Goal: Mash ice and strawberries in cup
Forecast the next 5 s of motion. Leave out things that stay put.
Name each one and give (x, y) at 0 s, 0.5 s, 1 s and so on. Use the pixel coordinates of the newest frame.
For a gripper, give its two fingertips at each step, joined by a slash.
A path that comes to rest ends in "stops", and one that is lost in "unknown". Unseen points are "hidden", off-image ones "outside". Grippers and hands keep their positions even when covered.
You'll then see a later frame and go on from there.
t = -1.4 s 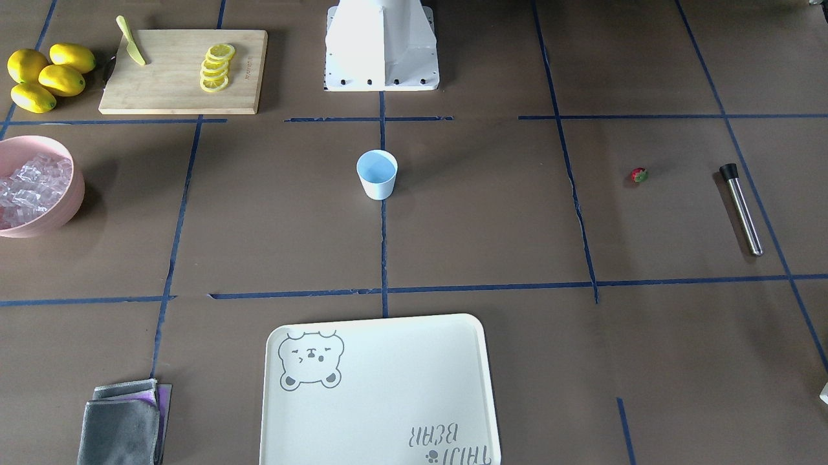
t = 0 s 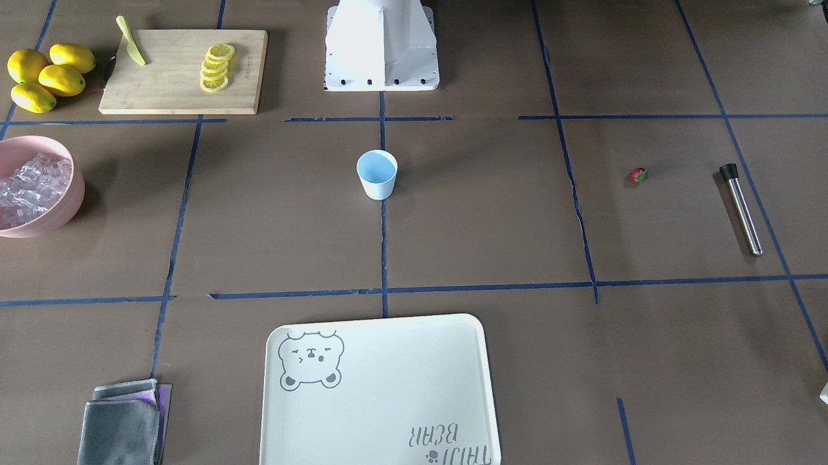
clear ice cube: (3, 195) (3, 195) (3, 195) (3, 195) (3, 195) (3, 195) (3, 195) (3, 195) hidden hidden (67, 183)
robot's right gripper: outside outside outside (10, 184)/outside (10, 186)/outside (13, 186)/outside (20, 186)/outside (16, 189)/outside outside outside (19, 178)/(2, 184)

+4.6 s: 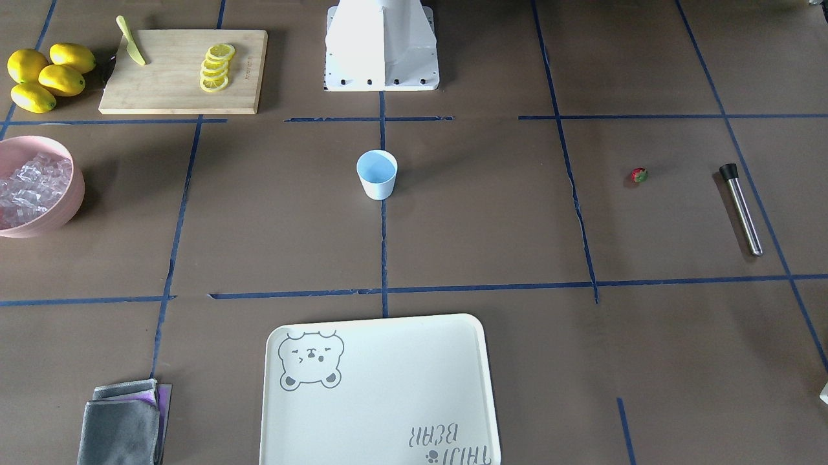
clear ice cube: hidden (67, 183) (194, 166) (336, 146) (358, 149) (371, 154) (379, 156) hidden hidden hidden hidden
robot's right gripper: outside (54, 181)/(37, 187) (245, 171)/(229, 175) (352, 148)/(338, 151) (390, 155)/(376, 158) (390, 158)/(377, 160) (396, 155)/(367, 161) (379, 139)/(330, 147) (268, 131)/(211, 138) (127, 138)/(67, 144) (51, 159)/outside

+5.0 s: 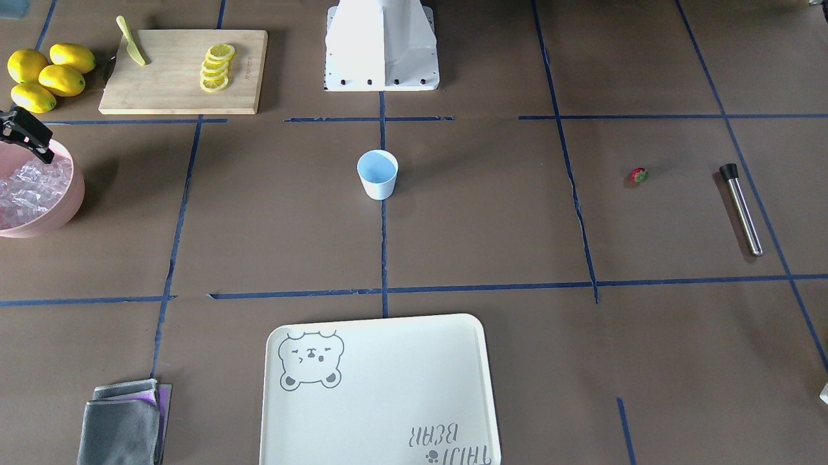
clear ice cube: (31, 180) (31, 180) (31, 180) (31, 180) (31, 180) (31, 180) (31, 180) (26, 172) (18, 161) (75, 169) (167, 188)
robot's right gripper: (50, 159)/outside (38, 173)/outside (37, 177)/outside (43, 178)/outside (57, 177)/(11, 173) (56, 176)/(20, 174) (53, 176)/(23, 174) (48, 177)/(26, 175) (39, 167)/(26, 166) (42, 160)/(28, 160) (176, 190)/(161, 193)

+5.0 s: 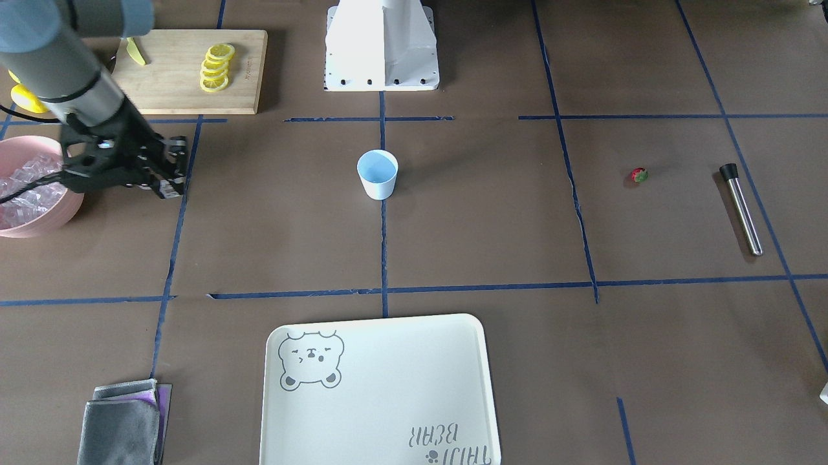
clear ice cube: (169, 189) (247, 176) (324, 163) (371, 157) (384, 159) hidden hidden hidden hidden hidden hidden
robot's right gripper: (181, 191)/(166, 194) (297, 185)/(283, 187) (354, 167)/(342, 170) (384, 161)/(372, 164) (392, 165)/(379, 167) (399, 157)/(362, 164) (342, 147)/(291, 154) (224, 151)/(167, 155) (99, 164)/(42, 161) (58, 189)/(7, 188) (43, 189)/outside

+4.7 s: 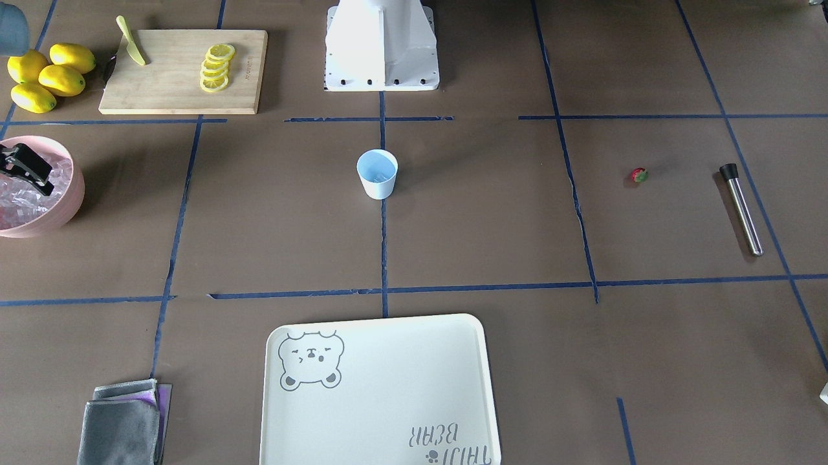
clear ice cube: (23, 199) (23, 199) (23, 199) (23, 199) (23, 199) (21, 193) (15, 181) (10, 169) (53, 174) (133, 176) (249, 161)
robot's right gripper: (50, 191)/(1, 189) (40, 190)/outside (42, 199)/(6, 196) (45, 201)/(9, 198) (47, 198)/(13, 196) (48, 198)/(15, 195) (39, 195)/(23, 195) (31, 173)/(16, 173) (41, 168)/(26, 168) (162, 173)/(145, 175) (296, 151)/(281, 152)

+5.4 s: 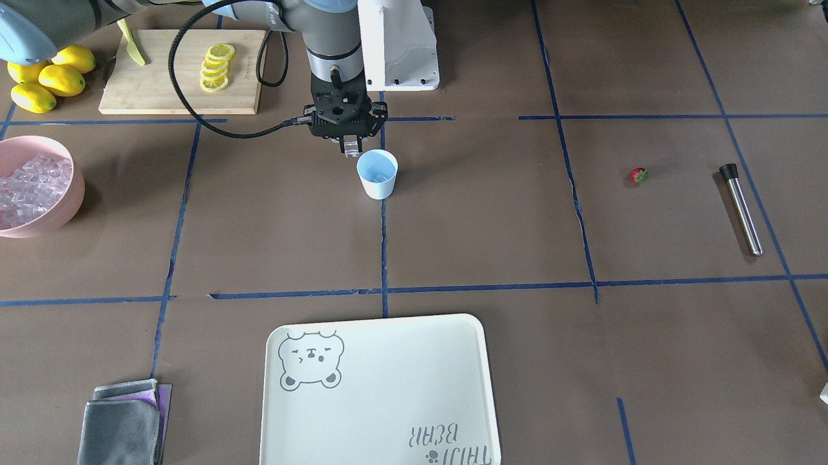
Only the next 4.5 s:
clear ice cube: (351, 149) (364, 158) (376, 168) (376, 175) stops
robot's left gripper: outside outside outside outside (796, 151)/(749, 149) (731, 157)/(688, 158) (682, 165)/(642, 167) (666, 175)/(627, 178) (661, 175)/(623, 178) (657, 175)/(622, 178)
robot's right gripper: (360, 149)/(346, 150) (385, 161)/(372, 161) (388, 161)/(370, 162) (402, 151)/(355, 154) (348, 152)/(294, 157) (250, 178)/(190, 188) (155, 195)/(89, 207) (133, 198)/(67, 210) stops

